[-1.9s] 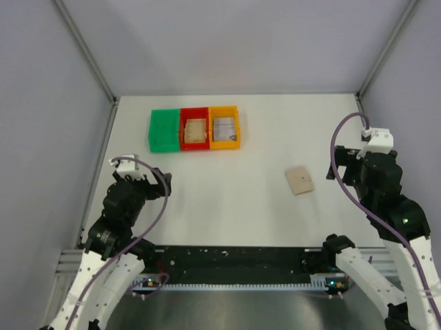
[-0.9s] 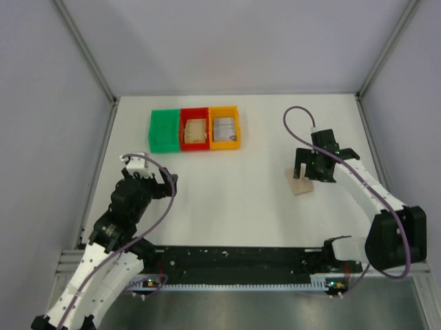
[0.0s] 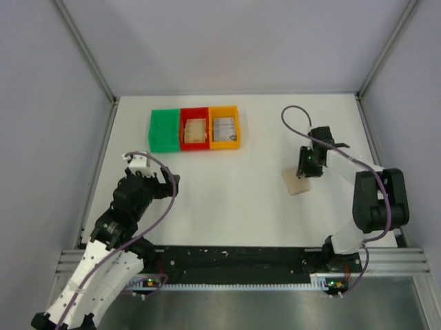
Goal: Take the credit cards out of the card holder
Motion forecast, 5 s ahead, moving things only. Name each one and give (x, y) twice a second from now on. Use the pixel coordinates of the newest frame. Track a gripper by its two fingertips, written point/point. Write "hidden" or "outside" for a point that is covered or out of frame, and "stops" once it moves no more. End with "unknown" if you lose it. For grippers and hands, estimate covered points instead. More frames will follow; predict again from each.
beige card holder: (296, 181) (268, 203) (267, 204) (267, 205) (267, 205) (261, 205) (258, 205) (258, 205) (258, 205) (263, 204) (266, 202)
robot's left gripper: (156, 177)/(178, 176) (175, 183)/(194, 181) (187, 189)/(204, 185) (177, 190)/(195, 185) (177, 192)/(194, 188) (192, 194)/(209, 190) (209, 197)/(224, 192) (194, 192)/(210, 185) (186, 194)/(202, 186) (191, 199)/(207, 192) (192, 199)/(208, 193)
robot's right gripper: (297, 175)/(304, 176) (272, 195)/(279, 196) (264, 190)/(275, 189) (267, 200)/(274, 198) (268, 202)/(272, 201) (265, 203)/(268, 202) (256, 197)/(259, 196) (254, 199)/(268, 193) (257, 202)/(267, 197) (264, 200)/(267, 198) (269, 198)/(272, 196)

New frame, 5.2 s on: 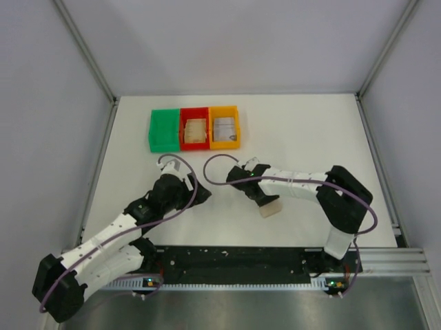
beige card holder: (267, 202) (267, 201) (264, 201) (251, 200) (240, 191) (235, 184) (232, 181) (229, 174) (223, 174) (220, 182) (219, 183)
robot's left gripper: (194, 199)/(210, 193) (211, 198)/(226, 193) (214, 197)/(229, 193) (223, 196)/(236, 191) (224, 202)/(235, 193) (231, 191)/(236, 180) (228, 182)/(229, 176) (227, 178)/(227, 178) (220, 171)/(220, 171) (216, 181)/(217, 180) (217, 182)/(217, 181)
robot's right gripper: (270, 199)/(276, 196) (268, 199)/(279, 200) (266, 205)/(276, 206) (260, 205)/(260, 205) (246, 191)/(246, 191) (241, 186)/(241, 186) (240, 185)/(240, 185) (240, 182)/(241, 183) (235, 172)/(244, 168) (222, 181)/(230, 175) (221, 184)/(226, 180)

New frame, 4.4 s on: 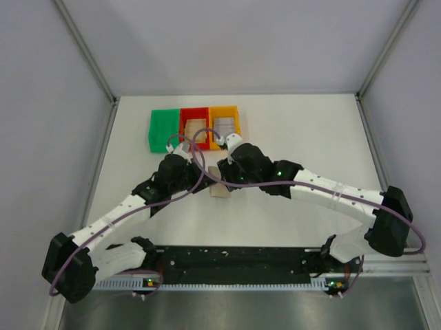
beige card holder: (220, 182) (219, 183) (219, 184) (217, 185) (216, 180) (214, 175) (219, 176) (224, 177) (227, 179) (232, 186) (234, 193)
robot's left gripper: (216, 180)/(217, 180) (217, 182)/(218, 181) (216, 182)/(217, 181) (214, 184)/(214, 184) (209, 173)/(209, 173) (209, 173)/(210, 173) (219, 172)/(219, 172) (220, 177)/(221, 176) (225, 175)/(225, 175) (219, 194)/(230, 192) (213, 192)/(230, 188)
robot's right gripper: (223, 180)/(231, 174) (221, 184)/(226, 180) (222, 182)/(225, 180) (222, 183)/(222, 183) (249, 180)/(249, 180) (243, 175)/(255, 174) (232, 176)/(239, 176) (239, 175)/(241, 175) (239, 178)/(239, 178) (244, 189)/(244, 189) (244, 193)/(244, 193)

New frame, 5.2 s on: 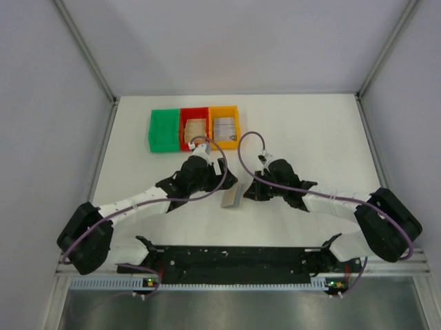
beige card holder: (233, 196) (231, 197) (229, 198) (226, 199) (225, 200) (225, 200) (225, 200) (226, 201) (228, 202) stops
robot's left gripper: (218, 182)/(236, 179) (219, 187)/(239, 188) (214, 186)/(226, 187) (193, 201)/(205, 200) (197, 188)/(210, 185) (225, 192)/(229, 191) (222, 197)/(227, 195) (227, 197)/(230, 195) (229, 198)/(230, 197) (229, 198)/(230, 197) (227, 201)/(228, 200)
robot's right gripper: (245, 195)/(245, 195) (245, 195)/(245, 195) (246, 196)/(246, 196) (248, 197)/(248, 197) (248, 197)/(248, 197) (248, 197)/(248, 197) (248, 197)/(248, 197) (248, 197)/(248, 197) (248, 199)/(253, 198) (241, 183)/(249, 183) (238, 195)/(244, 196)

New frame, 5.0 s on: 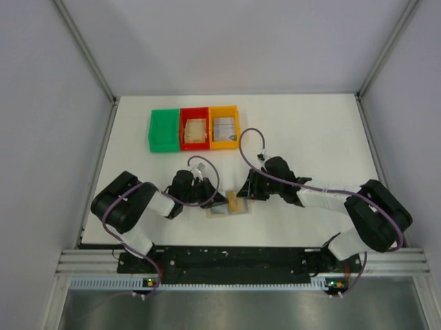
gold credit card: (236, 201) (235, 201) (233, 201) (233, 201) (233, 201) (232, 202) (232, 203) (231, 204) (230, 204) (229, 204) (223, 204)
robot's left gripper: (227, 201)/(228, 201) (227, 201)/(230, 198) (228, 200)/(229, 199) (228, 200)/(228, 200) (228, 199)/(228, 199) (228, 200)/(228, 200) (227, 202)/(227, 202) (227, 203)/(227, 203) (226, 203)/(226, 203) (224, 201)/(224, 201) (218, 201)/(218, 201)

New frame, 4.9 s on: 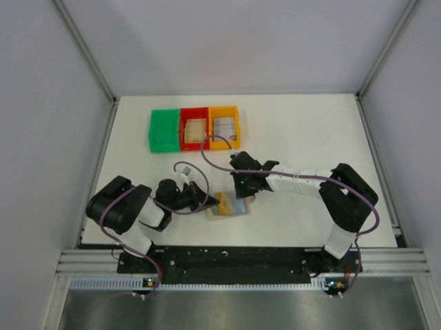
gold credit card: (224, 204) (218, 206) (216, 207) (214, 198) (215, 189) (210, 179) (209, 176) (209, 175) (209, 175) (220, 185) (231, 195)
robot's left gripper: (219, 201)/(219, 201) (213, 205)/(213, 205) (211, 206)/(211, 206) (209, 197)/(209, 197) (209, 187)/(209, 187) (204, 179)/(204, 179) (203, 176)/(203, 176) (203, 175)/(203, 175) (204, 176)/(203, 174) (198, 162)/(208, 172) (212, 178)/(214, 194)
robot's right gripper: (239, 196)/(239, 196) (239, 196)/(239, 196) (239, 196)/(239, 196) (237, 188)/(248, 186) (226, 187)/(235, 186) (220, 182)/(225, 183) (218, 178)/(220, 178) (217, 179)/(219, 180) (218, 180)/(218, 180) (231, 181)/(231, 181) (242, 197)/(242, 197)

